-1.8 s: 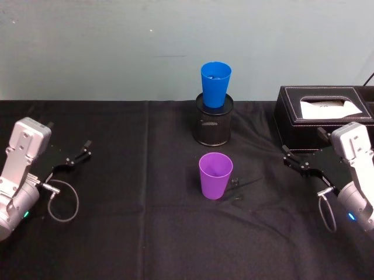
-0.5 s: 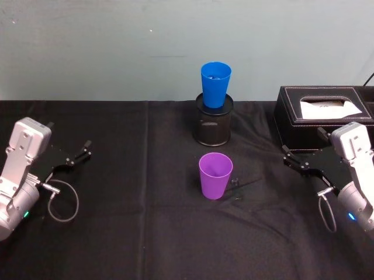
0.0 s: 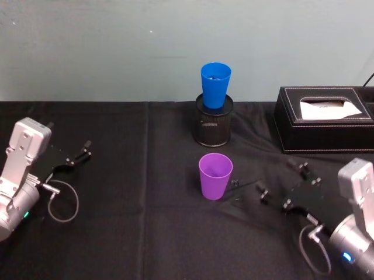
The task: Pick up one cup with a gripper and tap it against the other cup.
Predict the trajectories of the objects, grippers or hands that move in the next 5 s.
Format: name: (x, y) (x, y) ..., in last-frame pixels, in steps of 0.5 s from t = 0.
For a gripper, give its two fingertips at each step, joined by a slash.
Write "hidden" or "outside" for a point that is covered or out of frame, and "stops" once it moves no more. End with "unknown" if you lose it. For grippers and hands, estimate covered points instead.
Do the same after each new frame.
purple plastic cup: (215, 174) (215, 174) (215, 174) (215, 174) (215, 174) (215, 174) (219, 168) (219, 141) (214, 128) (217, 122) (217, 122)
robot's right gripper: (258, 184)/(288, 162) (226, 195)/(252, 170) (205, 184)/(230, 160) (200, 178)/(224, 155) (199, 176)/(222, 154) (201, 174)/(219, 156) (206, 167)/(224, 149) (205, 139)/(223, 122) (201, 124)/(219, 107) (203, 118)/(221, 100) (202, 118)/(221, 100)

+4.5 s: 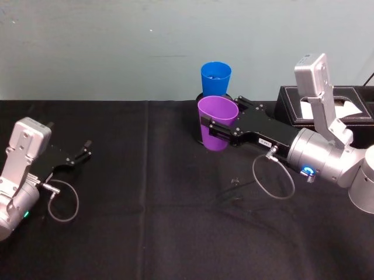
purple plastic cup: (217, 122) (217, 122) (217, 122) (217, 122) (217, 122) (217, 122) (217, 122) (217, 119) (215, 113) (214, 107) (214, 100)
robot's right gripper: (203, 118)/(221, 100) (202, 118)/(221, 100) (203, 118)/(221, 100) (203, 118)/(221, 100) (203, 118)/(221, 100) (203, 118)/(221, 100) (203, 118)/(221, 100) (203, 118)/(221, 100) (200, 121)/(218, 105) (200, 103)/(218, 90) (202, 91)/(219, 78)

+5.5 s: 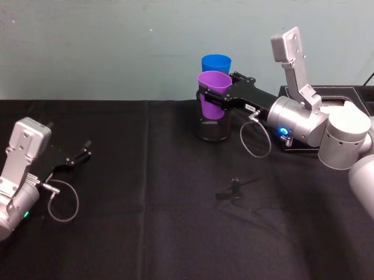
purple plastic cup: (214, 94) (214, 94) (214, 94) (214, 94) (214, 94) (214, 94) (214, 91) (215, 88) stops
robot's right gripper: (201, 87)/(219, 75) (201, 88)/(219, 76) (201, 88)/(219, 76) (201, 88)/(219, 76) (201, 88)/(219, 76) (201, 88)/(219, 76) (201, 84)/(220, 72) (201, 82)/(220, 70) stops

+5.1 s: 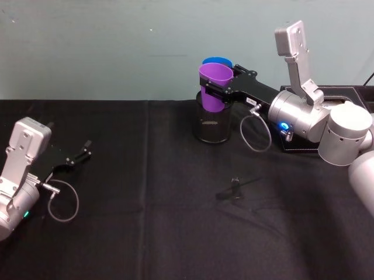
purple plastic cup: (215, 86) (215, 86) (215, 86) (215, 86) (215, 86) (211, 84) (214, 106) (220, 139) (220, 162) (218, 171) (218, 173)
robot's right gripper: (202, 80)/(220, 68) (202, 80)/(220, 68) (202, 80)/(220, 68) (202, 80)/(220, 68) (202, 80)/(220, 68) (198, 77)/(216, 64) (197, 99)/(217, 84) (210, 137)/(231, 122) (206, 161)/(226, 147) (204, 168)/(224, 153) (203, 168)/(224, 153)

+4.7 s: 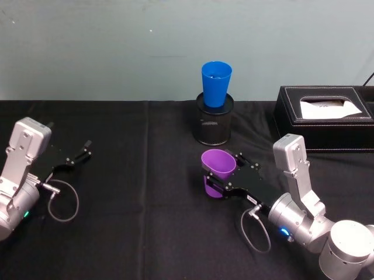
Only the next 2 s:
robot's right gripper: (204, 168)/(224, 154) (201, 170)/(226, 152) (203, 154)/(232, 133) (252, 133)/(286, 124) (259, 142)/(292, 134)

